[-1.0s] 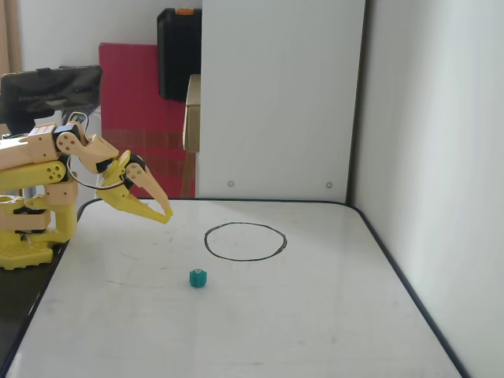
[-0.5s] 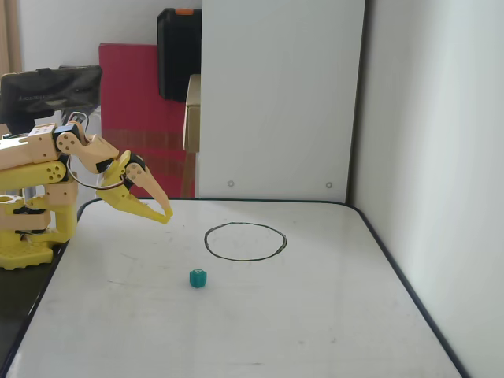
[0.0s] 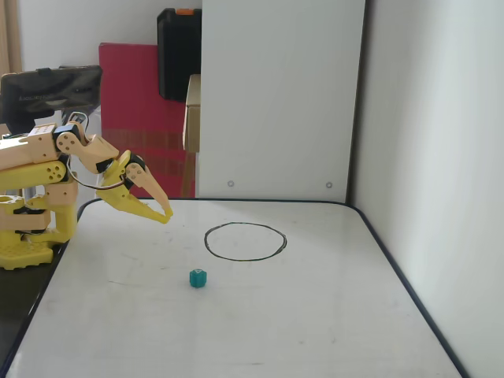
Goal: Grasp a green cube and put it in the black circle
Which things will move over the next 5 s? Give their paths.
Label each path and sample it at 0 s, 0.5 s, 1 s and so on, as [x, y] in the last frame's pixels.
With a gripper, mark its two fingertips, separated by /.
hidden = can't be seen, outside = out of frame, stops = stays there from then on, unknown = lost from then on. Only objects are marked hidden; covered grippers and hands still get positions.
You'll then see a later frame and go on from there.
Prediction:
small green cube: [198, 278] [198, 278] [198, 278] [198, 278] [198, 278] [198, 278] [198, 278] [198, 278] [198, 279] [213, 255] [227, 230]
gripper: [169, 223]/[169, 223] [167, 208]/[167, 208] [189, 159]/[194, 155] [194, 223]/[204, 218] [193, 253]/[204, 247] [192, 270]/[203, 264] [194, 276]/[204, 270] [194, 280]/[204, 274] [193, 286]/[201, 281] [197, 277]/[202, 274] [222, 181]/[226, 178]

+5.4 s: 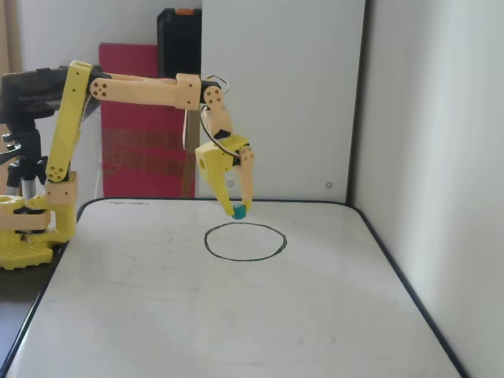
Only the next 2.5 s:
small green cube: [239, 211] [238, 219] [236, 226] [237, 231] stops
gripper: [237, 213]/[242, 211] [233, 230]/[239, 228] [232, 230]/[238, 229] [235, 225]/[245, 221] [178, 133]/[178, 133] [163, 193]/[163, 192]

